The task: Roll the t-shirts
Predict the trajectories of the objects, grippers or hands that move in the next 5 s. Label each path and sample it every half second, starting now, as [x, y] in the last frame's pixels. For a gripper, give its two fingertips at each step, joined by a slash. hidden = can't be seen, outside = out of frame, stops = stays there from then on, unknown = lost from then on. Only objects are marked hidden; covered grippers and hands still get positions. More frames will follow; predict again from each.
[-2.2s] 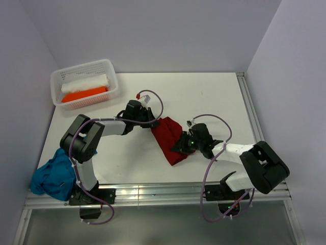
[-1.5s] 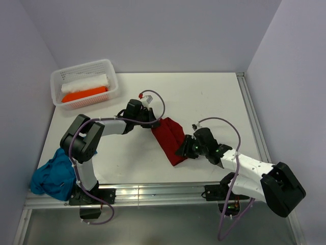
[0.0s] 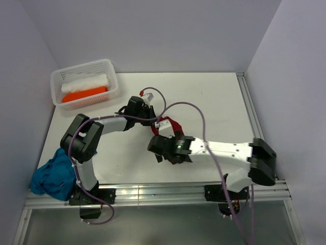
red t-shirt: [172, 140] [173, 140] [173, 140] [174, 140] [176, 140] [177, 140] [176, 142] [166, 142] [162, 142] stops
robot's left gripper: [158, 123]/[159, 123] [159, 123]/[160, 123] [159, 123]/[160, 123] [160, 123]/[161, 123] [160, 124]/[161, 124] [161, 124]/[162, 124] [150, 122]/[159, 121] [142, 118]/[153, 117] [137, 126]/[148, 124] [139, 129]/[148, 125] [141, 128]/[149, 124]
robot's right gripper: [162, 153]/[178, 147] [154, 152]/[166, 143] [160, 148]/[169, 140] [164, 143]/[171, 135] [169, 142]/[173, 137] [173, 142]/[175, 139] [167, 149]/[172, 146] [157, 147]/[161, 146] stops

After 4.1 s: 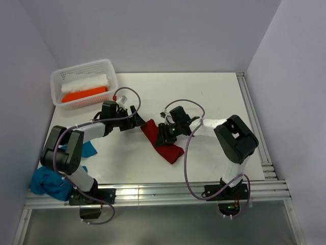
red t-shirt: [162, 142] [162, 142] [162, 142] [161, 142] [161, 143] [160, 143] [160, 143] [158, 142] [157, 141] [156, 140] [143, 121]
robot's left gripper: [135, 127]/[146, 123] [140, 129]/[148, 125] [142, 127]/[150, 123] [145, 126]/[152, 123] [149, 126]/[149, 126] [143, 132]/[143, 132] [142, 131]/[142, 131] [141, 131]/[141, 131] [141, 130]/[141, 130] [141, 130]/[141, 130] [130, 126]/[130, 126]
robot's right gripper: [156, 147]/[160, 146] [156, 147]/[160, 147] [156, 147]/[159, 147] [156, 147]/[159, 147] [156, 147]/[159, 147] [160, 146]/[170, 145] [177, 145]/[189, 149] [176, 150]/[185, 156] [171, 148]/[179, 153] [173, 148]/[173, 148] [166, 133]/[166, 133]

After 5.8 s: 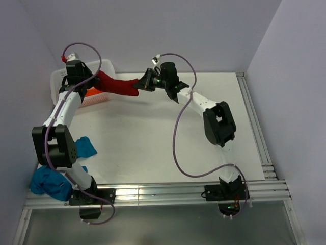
red t-shirt: [116, 85] [113, 87] [126, 92] [146, 100] [130, 103] [124, 105] [124, 103] [124, 103] [124, 105] stops
white plastic basket: [85, 84] [87, 85] [102, 91] [130, 99] stops
rolled white t-shirt: [85, 84] [87, 85] [102, 92] [130, 99] stops
rolled orange t-shirt: [85, 95] [87, 96] [102, 103] [127, 111] stops
robot's left gripper: [98, 79]/[98, 79] [101, 85]/[101, 85] [127, 95]/[127, 95] [140, 101]/[140, 101] [109, 95]/[109, 95] [102, 101]/[102, 101] [102, 99]/[102, 99] [103, 100]/[103, 100] [101, 105]/[105, 102] [99, 96]/[106, 92] [115, 101]/[120, 97]
robot's right gripper: [133, 87]/[133, 87] [126, 85]/[126, 85] [135, 84]/[135, 84] [159, 91]/[159, 91] [147, 100]/[147, 100] [142, 104]/[142, 104] [141, 101]/[141, 101] [142, 101]/[142, 101] [142, 101]/[144, 102] [141, 93]/[147, 95] [129, 101]/[130, 101]

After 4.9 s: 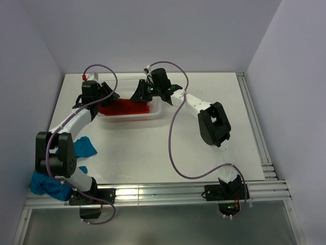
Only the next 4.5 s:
red t-shirt: [123, 106] [124, 106] [123, 106] [126, 105] [126, 105] [126, 105] [123, 103] [118, 83] stops
white plastic basket: [127, 99] [128, 99] [127, 99] [129, 99] [128, 99] [128, 98] [126, 96] [122, 82] stops
rolled white t-shirt: [128, 99] [128, 99] [128, 99] [129, 98] [129, 98] [129, 98] [126, 95] [122, 78] stops
rolled orange t-shirt: [125, 111] [125, 111] [125, 111] [126, 110] [126, 110] [126, 110] [124, 107] [120, 90] stops
robot's left gripper: [113, 99]/[119, 96] [115, 102]/[119, 98] [113, 91]/[120, 87] [125, 103]/[130, 99] [122, 95]/[132, 89] [110, 105]/[123, 97] [109, 123]/[121, 115] [105, 101]/[116, 92] [97, 108]/[108, 99] [97, 129]/[107, 122]
robot's right gripper: [131, 100]/[132, 101] [130, 102]/[131, 102] [134, 98]/[137, 99] [155, 102]/[157, 103] [165, 109]/[169, 111] [159, 121]/[163, 122] [144, 116]/[149, 117] [135, 104]/[145, 105] [152, 109]/[165, 107] [178, 126]/[192, 126]

